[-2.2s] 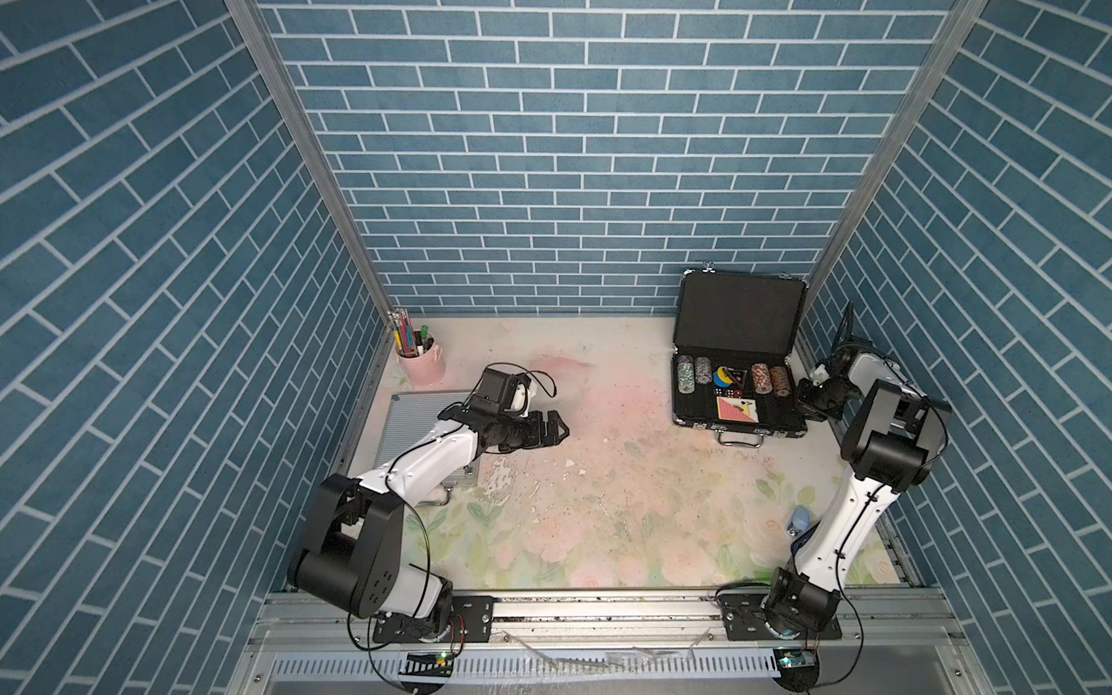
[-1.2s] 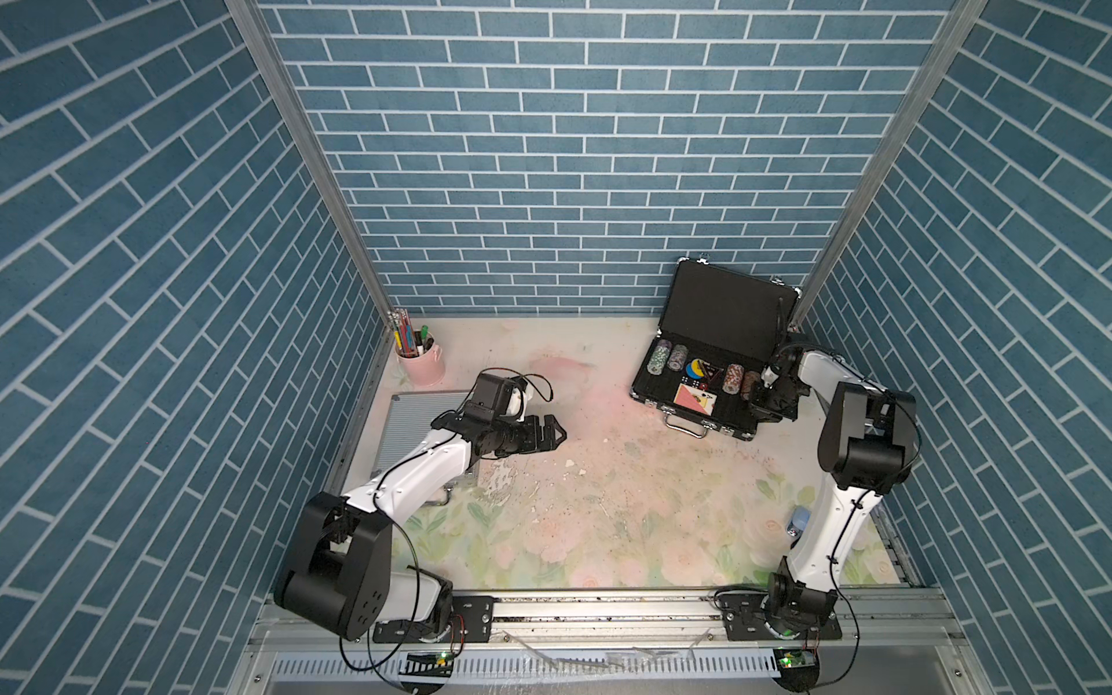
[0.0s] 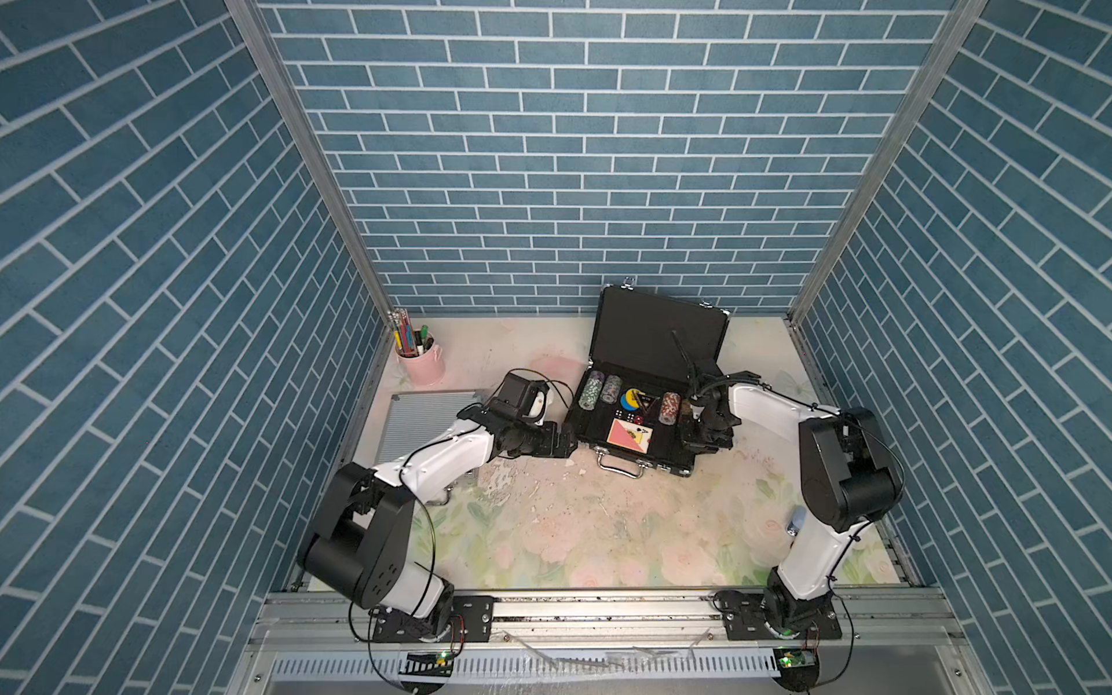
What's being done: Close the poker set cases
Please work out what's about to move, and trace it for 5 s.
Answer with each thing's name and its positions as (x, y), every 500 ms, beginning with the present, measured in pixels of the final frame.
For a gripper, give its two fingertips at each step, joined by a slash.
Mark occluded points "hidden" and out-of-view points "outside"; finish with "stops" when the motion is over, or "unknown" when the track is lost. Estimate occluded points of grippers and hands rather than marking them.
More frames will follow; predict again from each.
black poker set case: (648, 381) (634, 391) (634, 391) (622, 413) (613, 435) (612, 444) stops
robot's left gripper: (539, 444)/(576, 445) (545, 441)/(573, 444) (553, 445)/(562, 446) (546, 475)/(551, 475) (535, 510)/(541, 510) (530, 525)/(540, 524) (518, 527)/(539, 525) (508, 506)/(546, 505) (502, 462)/(540, 455) (505, 451)/(539, 442) (506, 454)/(540, 444)
robot's right gripper: (690, 454)/(695, 455) (684, 463)/(688, 463) (684, 463)/(688, 464) (682, 480)/(686, 480) (678, 504)/(682, 504) (679, 513)/(682, 514) (679, 514)/(688, 515) (687, 485)/(713, 492) (708, 382)/(730, 396) (683, 327)/(696, 339) (664, 341)/(674, 352)

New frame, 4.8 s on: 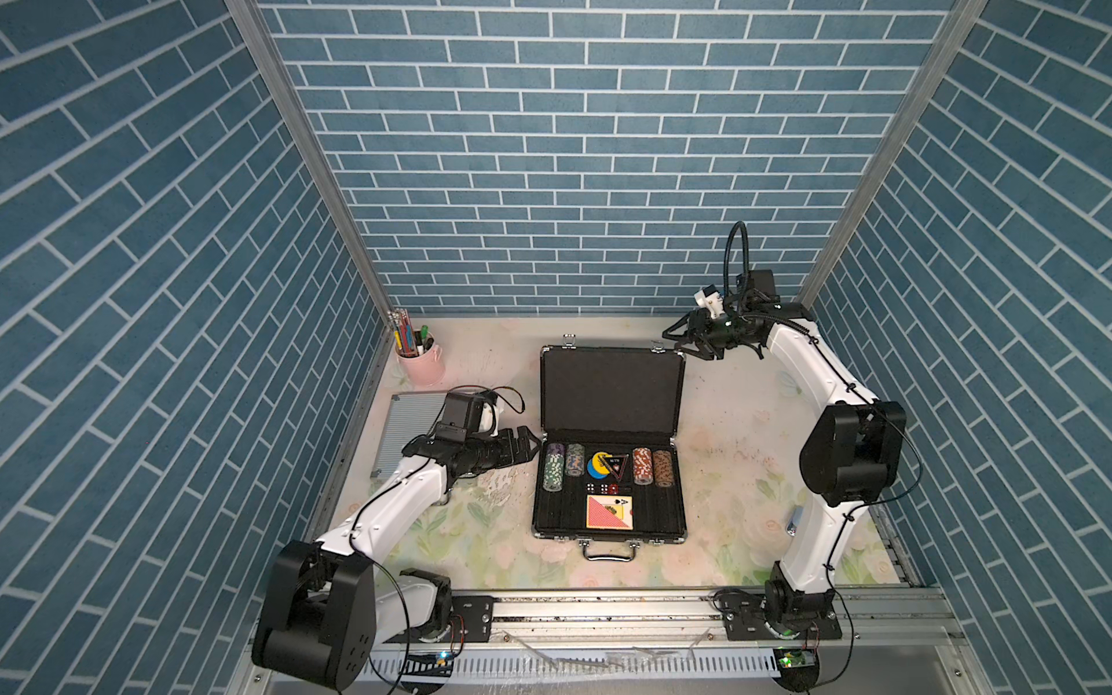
black poker set case: (612, 445) (612, 448) (611, 457) (609, 475) (608, 488) (608, 488) (606, 485) (604, 477) (601, 467) stops
robot's left gripper: (506, 454)/(540, 444) (506, 455)/(540, 445) (499, 453)/(533, 443) (491, 455)/(526, 443) (492, 457)/(528, 447) (514, 499)/(553, 497) (524, 518)/(563, 517) (534, 519)/(572, 515) (544, 515)/(583, 509) (544, 513)/(584, 507) (537, 504)/(577, 499)
robot's right gripper: (665, 334)/(675, 345) (665, 349)/(674, 360) (667, 367)/(677, 377) (668, 396)/(679, 406) (673, 423)/(685, 433) (665, 463)/(683, 473) (660, 465)/(677, 474) (647, 441)/(659, 447) (635, 417)/(647, 422) (635, 420)/(651, 425) (652, 445)/(670, 451)

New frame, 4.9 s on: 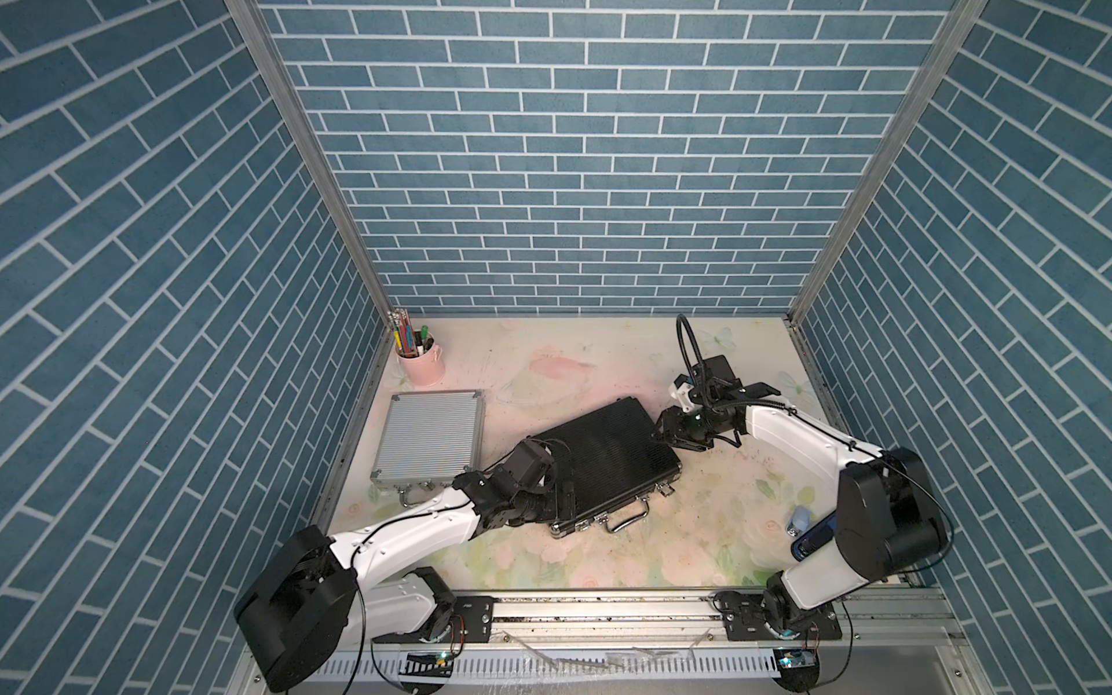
robot's right gripper: (649, 438)/(668, 443) (656, 467)/(672, 475) (663, 482)/(670, 487) (668, 489)/(672, 492) (668, 491)/(669, 492) (666, 495)/(667, 496) (664, 494)/(665, 495) (656, 501)/(661, 505) (600, 508)/(608, 509) (581, 512)/(588, 512) (580, 521)/(585, 521)

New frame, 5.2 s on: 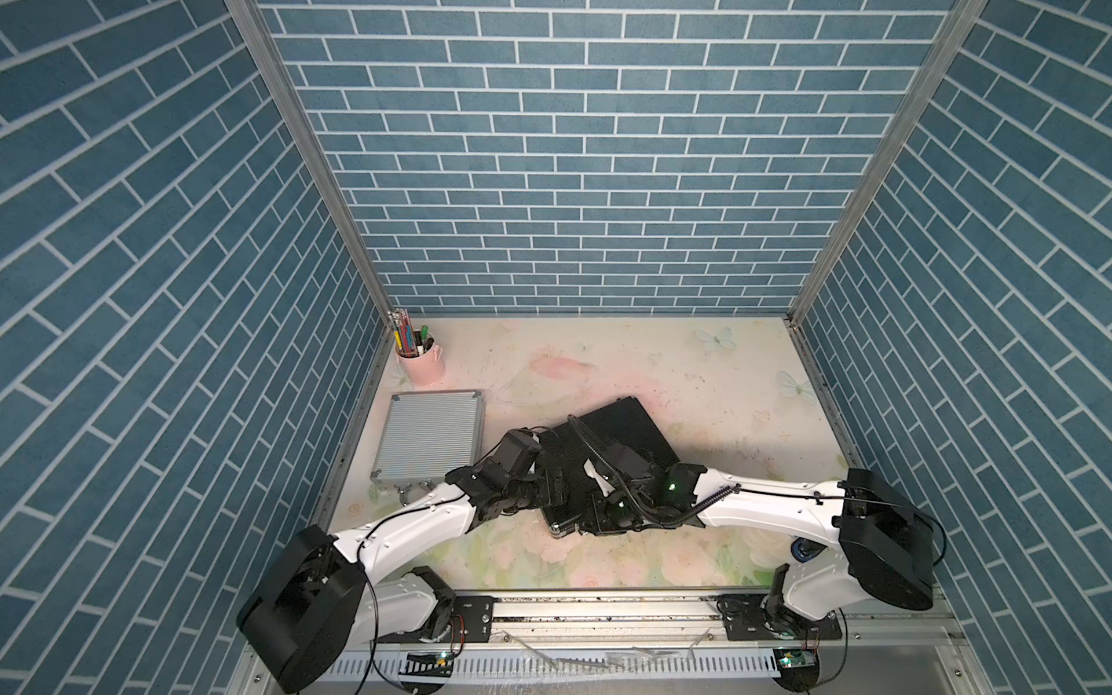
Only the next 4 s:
robot's left gripper: (535, 495)/(570, 488) (535, 495)/(570, 488) (535, 496)/(569, 489) (534, 496)/(569, 490) (527, 494)/(566, 490) (502, 443)/(545, 442) (466, 411)/(511, 412) (444, 406)/(488, 409) (439, 407)/(482, 409)
robot's right gripper: (580, 526)/(585, 526) (588, 536)/(592, 536) (588, 538)/(590, 538) (589, 524)/(600, 522) (618, 483)/(640, 484) (670, 431)/(699, 438) (719, 399)/(755, 408) (736, 406)/(774, 412) (732, 413)/(771, 417)

